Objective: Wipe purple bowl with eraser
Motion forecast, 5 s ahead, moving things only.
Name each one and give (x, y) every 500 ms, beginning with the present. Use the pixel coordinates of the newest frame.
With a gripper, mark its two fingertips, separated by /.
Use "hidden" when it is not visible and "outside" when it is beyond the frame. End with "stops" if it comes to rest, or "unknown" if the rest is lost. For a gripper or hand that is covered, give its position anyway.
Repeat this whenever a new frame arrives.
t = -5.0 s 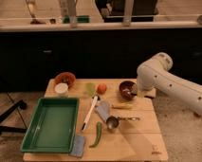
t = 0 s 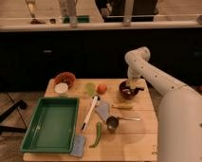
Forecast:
wooden eraser with black felt: (135, 86) (135, 86) (134, 86) (134, 86) (133, 86) (131, 86) (129, 84) (126, 84) (127, 87) (129, 86) (129, 84)
robot's right gripper: (131, 85)/(131, 84) (130, 85)/(130, 84) (130, 85)/(130, 84) (130, 85)/(129, 84) (130, 85)/(130, 84) (128, 85)/(127, 83) (125, 84)/(125, 83) (122, 84)/(122, 82) (122, 88)/(122, 86) (126, 86)/(126, 85) (125, 84)/(125, 83)

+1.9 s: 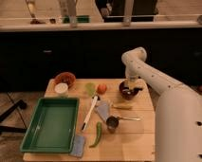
wooden eraser with black felt: (133, 86) (132, 86) (129, 85) (127, 84) (127, 86) (129, 87) (129, 84) (127, 86) (129, 87) (132, 86) (132, 85)
robot's right gripper: (130, 85)/(130, 84) (128, 85)/(128, 83) (126, 84)/(126, 83) (123, 83)/(122, 82) (122, 86)/(122, 85) (126, 87)/(126, 86) (126, 84)/(126, 83) (123, 86)/(122, 84) (125, 89)/(124, 87) (128, 87)/(128, 85) (128, 85)/(127, 84)

